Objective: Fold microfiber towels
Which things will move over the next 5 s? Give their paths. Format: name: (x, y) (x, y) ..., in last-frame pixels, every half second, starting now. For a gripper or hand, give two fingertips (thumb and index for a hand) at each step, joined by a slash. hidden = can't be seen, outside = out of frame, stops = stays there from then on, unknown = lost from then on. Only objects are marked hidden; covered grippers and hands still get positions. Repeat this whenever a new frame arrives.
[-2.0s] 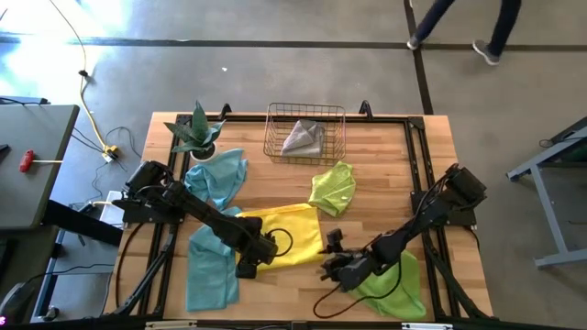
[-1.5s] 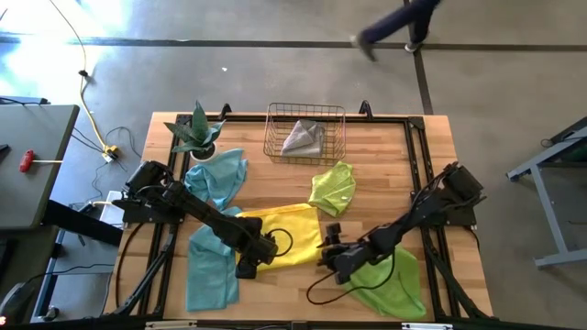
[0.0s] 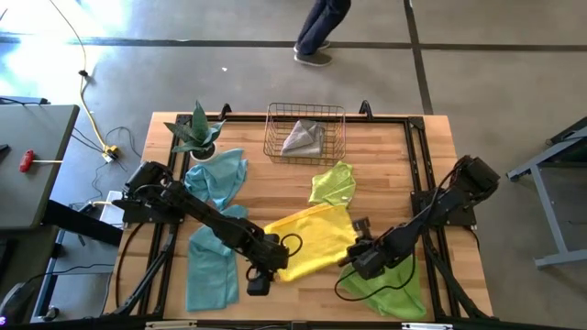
yellow towel: (311, 240) (312, 242) (299, 245) (292, 249) (286, 255) (282, 257) (282, 258) (282, 258) (283, 258) (282, 252) (281, 246)
robot's left gripper: (276, 274)/(274, 282) (272, 289)/(270, 297) (259, 306)/(256, 315) (251, 314)/(249, 323) (251, 316)/(248, 325) (251, 317)/(248, 326) (251, 316)/(248, 326) (254, 313)/(251, 322) (263, 282)/(261, 291) (265, 268)/(263, 276) (275, 251)/(275, 260)
robot's right gripper: (355, 246)/(355, 246) (345, 245)/(345, 245) (309, 249)/(309, 249) (289, 266)/(289, 266) (280, 275)/(280, 275) (273, 276)/(273, 276) (264, 285)/(259, 275) (290, 273)/(286, 263) (305, 272)/(301, 262) (299, 257)/(298, 247) (306, 233)/(305, 223)

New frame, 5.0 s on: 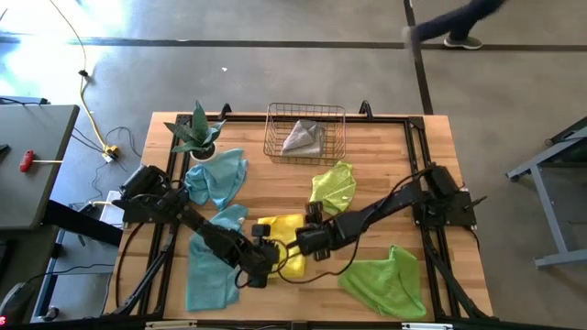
robot's left gripper: (275, 251)/(275, 260) (276, 261)/(274, 269) (279, 270)/(277, 279) (277, 270)/(272, 286) (274, 264)/(269, 279) (274, 262)/(270, 278) (279, 268)/(274, 283) (275, 265)/(270, 280) (271, 266)/(270, 275) (274, 267)/(273, 268) (284, 262)/(284, 262)
robot's right gripper: (306, 233)/(305, 223) (313, 242)/(312, 232) (300, 266)/(299, 255) (298, 269)/(298, 258) (296, 271)/(295, 260) (295, 274)/(294, 263) (294, 277)/(294, 266) (296, 280)/(294, 269) (296, 280)/(295, 269) (296, 281)/(295, 270) (292, 274)/(291, 263)

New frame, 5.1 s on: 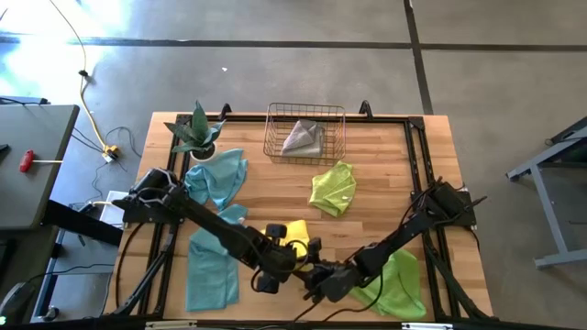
yellow towel: (286, 244) (288, 245) (289, 245) (291, 247) (293, 250) (295, 253) (296, 256) (296, 255) (295, 246) (293, 223) (293, 180)
robot's left gripper: (284, 261)/(284, 261) (285, 259)/(285, 259) (286, 259)/(286, 260) (288, 255)/(288, 255) (290, 263)/(290, 264) (293, 265)/(293, 265) (295, 270)/(295, 270) (295, 270)/(295, 270) (294, 271)/(294, 271) (292, 235)/(292, 235) (290, 160)/(290, 160)
robot's right gripper: (292, 272)/(291, 261) (287, 269)/(288, 257) (287, 268)/(288, 256) (294, 268)/(296, 257) (310, 282)/(309, 269) (303, 285)/(303, 264) (301, 277)/(303, 257) (312, 278)/(313, 260) (312, 269)/(312, 268) (310, 223)/(310, 223) (303, 159)/(303, 159)

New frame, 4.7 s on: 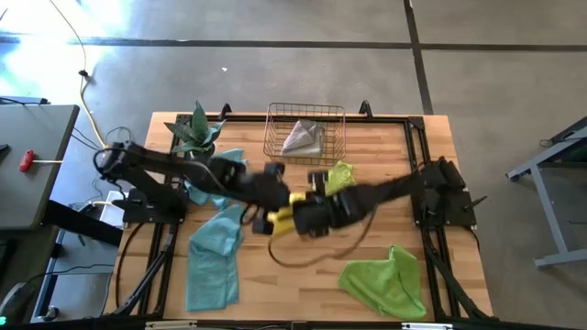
yellow towel: (292, 214) (293, 158) (304, 132) (305, 126) (306, 127) (313, 131) (319, 134) (319, 137) (315, 139) (312, 142) (310, 144)
hand on the left: outside outside (252, 326)/(254, 320) (256, 316)/(255, 306) (255, 310)/(253, 300) outside outside outside outside outside outside
hand on the right: outside outside outside (358, 326)/(359, 320) (352, 317)/(348, 304) (355, 318)/(351, 308) (355, 318)/(352, 310) (345, 314)/(339, 304) (334, 313)/(326, 300) (325, 310)/(316, 298) (322, 310)/(314, 297)
robot's left gripper: (291, 205)/(291, 205) (295, 138)/(295, 139) (308, 112)/(308, 112) (303, 113)/(303, 113) (302, 115)/(302, 115) (312, 126)/(312, 127) (331, 131)/(331, 131) (328, 138)/(328, 138) (313, 140)/(313, 141) (301, 142)/(302, 144) (299, 145)/(300, 146)
robot's right gripper: (306, 195)/(306, 195) (308, 137)/(308, 137) (325, 108)/(325, 108) (318, 113)/(318, 113) (317, 111)/(317, 111) (322, 116)/(322, 116) (332, 116)/(332, 116) (321, 127)/(321, 127) (311, 130)/(310, 129) (303, 130)/(299, 125) (304, 136)/(298, 126)

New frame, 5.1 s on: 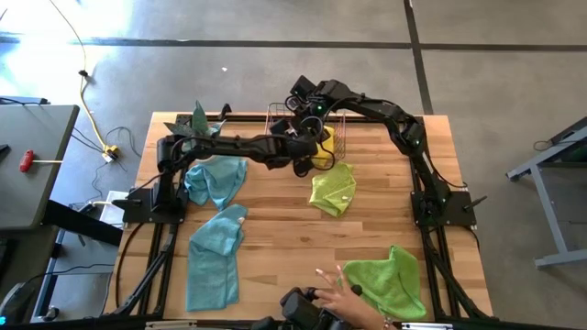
hand on the right: (322, 310)/(314, 297) (322, 310)/(314, 298) (322, 310)/(314, 297) (332, 305)/(324, 289) (364, 317)/(358, 306) outside outside outside outside outside outside
robot's left gripper: (297, 141)/(298, 142) (299, 144)/(300, 146) (291, 141)/(294, 146) (280, 134)/(284, 141) (280, 127)/(282, 133) (290, 148)/(291, 154) (272, 181)/(273, 187) (266, 219)/(267, 225) (267, 232)/(268, 239) (269, 231)/(269, 237) (270, 227)/(271, 233)
robot's right gripper: (303, 136)/(297, 126) (304, 135)/(298, 126) (303, 136)/(297, 127) (307, 126)/(302, 116) (320, 125)/(319, 114) (335, 146)/(334, 135) (346, 171)/(345, 159) (370, 221)/(375, 212) (389, 248)/(400, 243) (396, 268)/(407, 263) (410, 265)/(415, 262)

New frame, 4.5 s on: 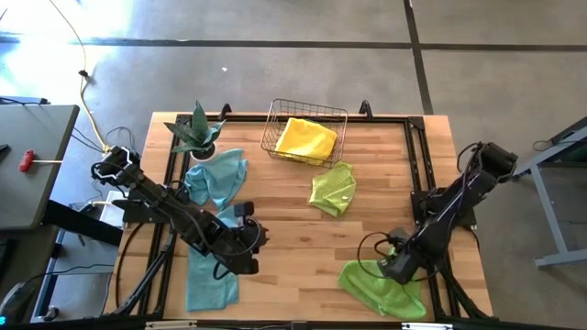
large green towel: (387, 283) (387, 284) (386, 284) (386, 285) (367, 283) (347, 277) (339, 270) (334, 261) (332, 256) stops
robot's left gripper: (269, 231)/(269, 237) (270, 227)/(271, 233) (270, 225)/(271, 232) (272, 222)/(273, 229) (300, 238)/(300, 244) (334, 249)/(333, 256) (336, 236)/(337, 244) (329, 219)/(333, 235) (323, 212)/(329, 227) (312, 225)/(316, 239) (310, 227)/(314, 239)
robot's right gripper: (396, 268)/(407, 263) (410, 265)/(415, 262) (408, 261)/(410, 260) (405, 261)/(405, 261) (372, 260)/(372, 260) (358, 254)/(358, 254) (344, 231)/(344, 231) (339, 225)/(339, 225) (334, 222)/(334, 222) stops

